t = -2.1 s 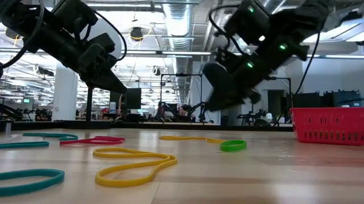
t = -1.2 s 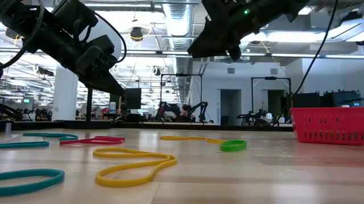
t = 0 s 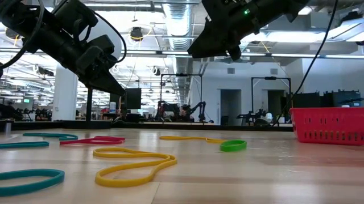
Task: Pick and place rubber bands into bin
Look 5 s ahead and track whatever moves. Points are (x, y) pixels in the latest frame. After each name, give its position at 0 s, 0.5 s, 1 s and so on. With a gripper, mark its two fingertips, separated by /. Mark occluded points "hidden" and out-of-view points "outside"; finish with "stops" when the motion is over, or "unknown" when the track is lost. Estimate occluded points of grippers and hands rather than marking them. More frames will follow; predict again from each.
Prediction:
robot's left gripper: (123, 94)/(124, 93) (123, 94)/(124, 93) (123, 94)/(124, 93) (123, 94)/(124, 93) (123, 94)/(124, 93) (125, 93)/(125, 92) (122, 93)/(121, 90) (80, 108)/(74, 105) (66, 124)/(59, 123) (58, 133)/(51, 132) (66, 137)/(66, 137)
robot's right gripper: (189, 52)/(192, 56) (189, 52)/(192, 56) (189, 52)/(192, 56) (188, 52)/(192, 55) (188, 50)/(192, 54) (188, 54)/(192, 58) (193, 64)/(197, 67) (197, 64)/(201, 67) (194, 60)/(198, 63) stops

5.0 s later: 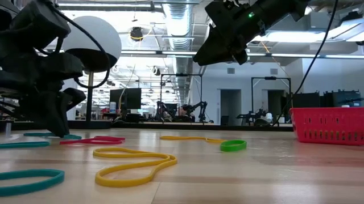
teal rubber band: (53, 136) (147, 40) (210, 52) (274, 65) (311, 83) (301, 107) (290, 119) stops
robot's left gripper: (66, 137)/(66, 137) (153, 41)/(153, 41) (211, 51)/(211, 51) (299, 55)/(299, 55) (323, 71)/(323, 71) (314, 86)/(315, 86) (284, 92)/(288, 94) (277, 109)/(279, 111) (278, 108)/(281, 109) (278, 128)/(281, 132) (286, 120)/(290, 122)
robot's right gripper: (195, 60)/(198, 64) (224, 77)/(227, 78) (269, 44)/(272, 45) (295, 77)/(300, 78) (300, 74)/(304, 74) (296, 66)/(301, 67) stops

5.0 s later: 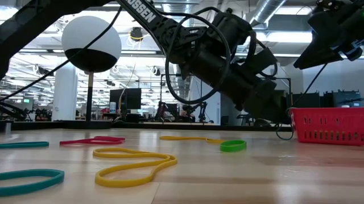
teal rubber band: (290, 120) (290, 103) (319, 85) (305, 93) hidden hidden hidden hidden hidden hidden hidden
robot's left gripper: (286, 120)/(290, 122) (281, 96)/(281, 96) (329, 62)/(329, 62) (304, 79)/(305, 80) (296, 82)/(303, 84) (278, 98)/(284, 100) (286, 94)/(291, 95) (247, 83)/(250, 86) (166, 56)/(167, 55) (117, 72)/(117, 71) (114, 78)/(114, 77)
robot's right gripper: (295, 66)/(299, 67) (295, 66)/(299, 67) (294, 65)/(298, 67) (293, 65)/(298, 67) (294, 65)/(298, 67) (294, 65)/(298, 67) (293, 65)/(298, 67) (306, 76)/(310, 79) (286, 58)/(288, 60) (231, 60)/(233, 64) (197, 105)/(200, 108)

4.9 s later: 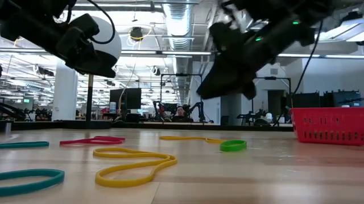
yellow rubber band: (193, 139) (194, 138) (196, 137) (196, 137) (198, 137) (199, 137) (198, 137) (198, 137) (198, 137) (243, 120) (287, 102)
robot's left gripper: (115, 76)/(114, 75) (114, 80)/(114, 79) (114, 80)/(114, 79) (114, 80)/(114, 79) (114, 80)/(114, 79) (114, 81)/(114, 80) (114, 81)/(113, 80) (113, 82)/(113, 81) (112, 84)/(112, 83) (112, 84)/(112, 83) (110, 86)/(110, 86)
robot's right gripper: (198, 94)/(202, 98) (197, 130)/(200, 130) (197, 138)/(201, 138) (199, 137)/(202, 136) (204, 138)/(208, 137) (198, 142)/(198, 142) (199, 132)/(200, 132) (202, 133)/(206, 131) (201, 144)/(205, 143) (208, 117)/(208, 117) (292, 73)/(292, 73)

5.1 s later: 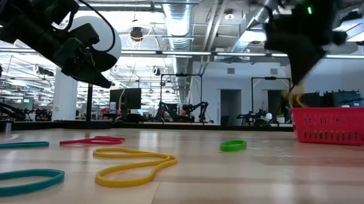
green rubber band: (233, 146) (233, 146) (233, 146) (233, 146) (233, 146) (273, 124) (313, 103) hidden hidden hidden hidden
robot's left gripper: (110, 86)/(110, 86) (111, 85)/(111, 84) (111, 85)/(111, 84) (111, 85)/(111, 84) (111, 85)/(111, 84) (111, 85)/(111, 84) (111, 85)/(111, 85) (110, 86)/(110, 85) (110, 85)/(110, 84) (108, 86)/(106, 84) (105, 95)/(99, 92)
robot's right gripper: (295, 84)/(295, 84) (318, 116)/(321, 115) (278, 96)/(284, 94) (231, 100)/(233, 102) (237, 143)/(239, 143) (244, 123)/(244, 123) (305, 68)/(305, 68) (322, 99)/(323, 98) (294, 88)/(297, 87) (204, 60)/(206, 61) (193, 60)/(195, 62)

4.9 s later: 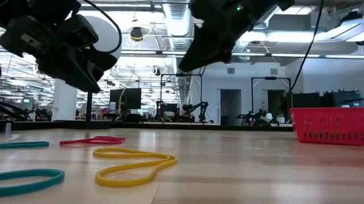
red rubber band: (93, 141) (93, 141) (93, 141) (93, 141) (95, 140) (105, 138) (191, 90) (240, 95) (290, 101) (331, 107) hidden
robot's left gripper: (98, 90)/(92, 87) (114, 128)/(108, 128) (114, 138)/(107, 137) (121, 128)/(114, 126) (119, 143)/(114, 143) (123, 146)/(122, 147) (198, 78)/(198, 78) (268, 62)/(268, 62) (337, 80)/(337, 80) (325, 97)/(329, 98) (303, 98)/(311, 102)
robot's right gripper: (181, 68)/(184, 69) (229, 21)/(229, 25) (235, 35)/(233, 40) (223, 50)/(223, 56) (224, 48)/(224, 54) (225, 48)/(224, 54) (223, 34)/(222, 40) (254, 41)/(254, 46) (273, 38)/(275, 41) (278, 33)/(281, 36) (278, 33)/(281, 36)

